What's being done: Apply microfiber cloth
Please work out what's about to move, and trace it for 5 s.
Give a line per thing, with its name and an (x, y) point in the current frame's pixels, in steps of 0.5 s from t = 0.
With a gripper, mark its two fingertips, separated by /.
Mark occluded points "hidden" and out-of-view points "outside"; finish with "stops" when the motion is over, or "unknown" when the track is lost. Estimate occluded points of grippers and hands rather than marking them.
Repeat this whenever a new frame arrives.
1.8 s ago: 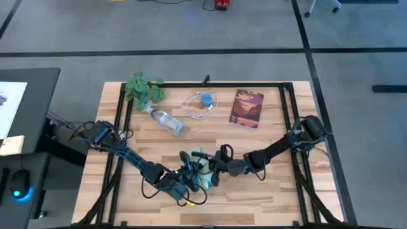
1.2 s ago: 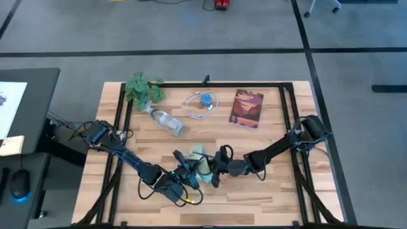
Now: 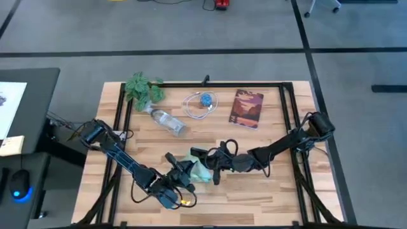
left gripper: (196, 160)/(197, 162) (196, 154)/(198, 156) (196, 161)/(197, 163) (197, 163)/(198, 165) (198, 164)/(200, 166) (198, 164)/(199, 166) (195, 163)/(196, 165) (194, 164)/(195, 166) (196, 167)/(198, 169) (201, 171)/(202, 173) (208, 176)/(209, 178)

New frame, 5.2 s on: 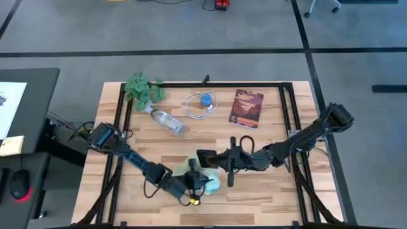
light green microfiber cloth: (200, 176) (206, 174) (208, 173) (205, 174) (202, 171) (205, 166) (211, 160) (211, 160) (217, 163) (219, 166) (219, 168)
black smartphone: (207, 158) (217, 159) (218, 155) (213, 159) (205, 163) (201, 163) (203, 160) (202, 165) stops
left gripper: (212, 178)/(212, 180) (215, 169)/(215, 171) (208, 173)/(209, 177) (190, 176)/(194, 184) (186, 170)/(192, 183) (187, 167)/(193, 179) (184, 169)/(190, 181) (184, 169)/(190, 182) (192, 183)/(195, 197) (197, 168)/(199, 181) (195, 164)/(198, 175)
right gripper: (209, 158)/(209, 162) (219, 159)/(218, 162) (221, 155)/(219, 159) (215, 160)/(214, 163) (207, 163)/(206, 165) (205, 161)/(203, 164) (206, 158)/(204, 162) (203, 163)/(202, 167) (209, 164)/(210, 167) stops

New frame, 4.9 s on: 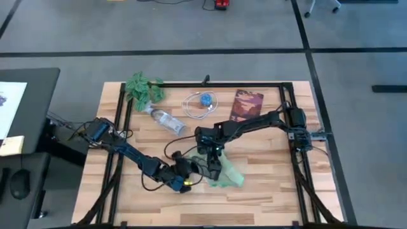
black smartphone: (203, 167) (203, 170) (205, 167) (205, 165) (203, 168) (203, 168) (208, 162) (215, 160) (212, 162) (209, 164) (207, 166)
left gripper: (196, 162)/(198, 172) (189, 174)/(195, 187) (195, 171)/(200, 184) (197, 167)/(202, 179) (199, 163)/(203, 175) (199, 164)/(202, 175) (196, 168)/(199, 177) (194, 171)/(197, 178) (194, 163)/(197, 172) (198, 156)/(202, 168) (204, 162)/(205, 169)
right gripper: (211, 166)/(212, 169) (211, 167)/(211, 170) (211, 165)/(212, 168) (210, 163)/(211, 166) (209, 166)/(210, 169) (209, 166)/(210, 170) (212, 162)/(211, 165) (218, 160)/(216, 163) (215, 162)/(213, 165) (212, 164)/(211, 167) (211, 162)/(211, 170)

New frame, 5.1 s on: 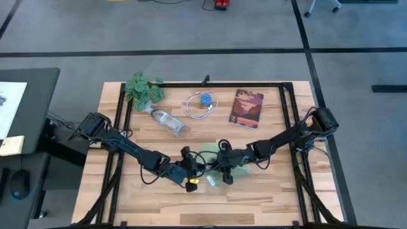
light green microfiber cloth: (222, 165) (219, 164) (218, 165) (218, 164) (216, 164) (203, 164) (190, 164) (186, 169) (183, 171) (181, 169) (182, 165)
black smartphone: (207, 167) (207, 167) (208, 167) (220, 156) (228, 147) (223, 155) (220, 153) stops
left gripper: (205, 163)/(206, 169) (206, 165)/(206, 169) (205, 164)/(205, 168) (204, 161)/(205, 169) (203, 160)/(204, 169) (181, 150)/(182, 156) (170, 154)/(172, 156) (164, 160)/(166, 162) (159, 164)/(161, 166) (159, 164)/(162, 166) (173, 155)/(174, 157)
right gripper: (211, 162)/(211, 170) (212, 160)/(214, 174) (211, 163)/(212, 169) (223, 156)/(223, 160) (231, 149)/(230, 153) (226, 156)/(225, 160) (223, 156)/(221, 159) stops

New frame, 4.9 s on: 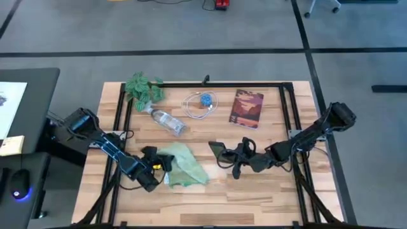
light green microfiber cloth: (182, 165) (183, 165) (188, 165) (193, 165) (200, 168) (204, 170) (205, 171) (206, 172) (205, 170) (208, 171) (207, 167)
black smartphone: (218, 151) (218, 151) (217, 151) (215, 151) (214, 150) (213, 150) (213, 150) (213, 151) (212, 153) (211, 156) (211, 152)
left gripper: (174, 155)/(174, 158) (173, 153)/(173, 155) (184, 155)/(185, 157) (198, 159)/(200, 161) (209, 155)/(211, 157) (211, 156)/(212, 157) (209, 159)/(210, 161) (209, 161)/(210, 163) (210, 153)/(211, 155) (207, 152)/(208, 154) (207, 158)/(209, 160)
right gripper: (221, 154)/(220, 157) (221, 153)/(220, 157) (219, 153)/(218, 156) (217, 153)/(216, 156) (215, 153)/(215, 156) (215, 152)/(214, 156) (215, 153)/(214, 156) (215, 153)/(214, 156) (213, 156)/(213, 159) (214, 158)/(213, 161) (214, 155)/(213, 158)

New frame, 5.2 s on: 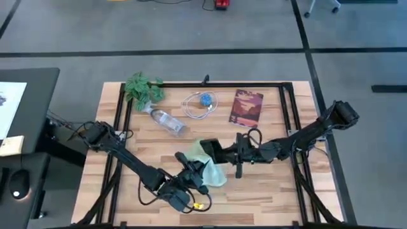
light green microfiber cloth: (206, 165) (210, 166) (213, 168) (216, 169) (215, 168) (207, 164) (209, 163) (212, 167) (229, 176) (242, 180) (239, 174)
black smartphone: (212, 150) (215, 147) (216, 147) (215, 147) (216, 145) (216, 147) (216, 149) (225, 149) (241, 148) stops
left gripper: (208, 161)/(209, 163) (213, 157)/(214, 159) (217, 156)/(218, 158) (220, 159)/(222, 161) (221, 159)/(222, 161) (215, 152)/(216, 154) (217, 153)/(218, 154) (217, 158)/(218, 160) (237, 165)/(237, 167) (245, 165)/(245, 167) (229, 153)/(230, 156)
right gripper: (214, 153)/(214, 156) (217, 150)/(216, 153) (219, 149)/(218, 152) (219, 149)/(218, 153) (220, 148)/(219, 151) (220, 149)/(219, 153) (220, 151)/(219, 154) (229, 151)/(228, 154) (244, 150)/(243, 153) stops

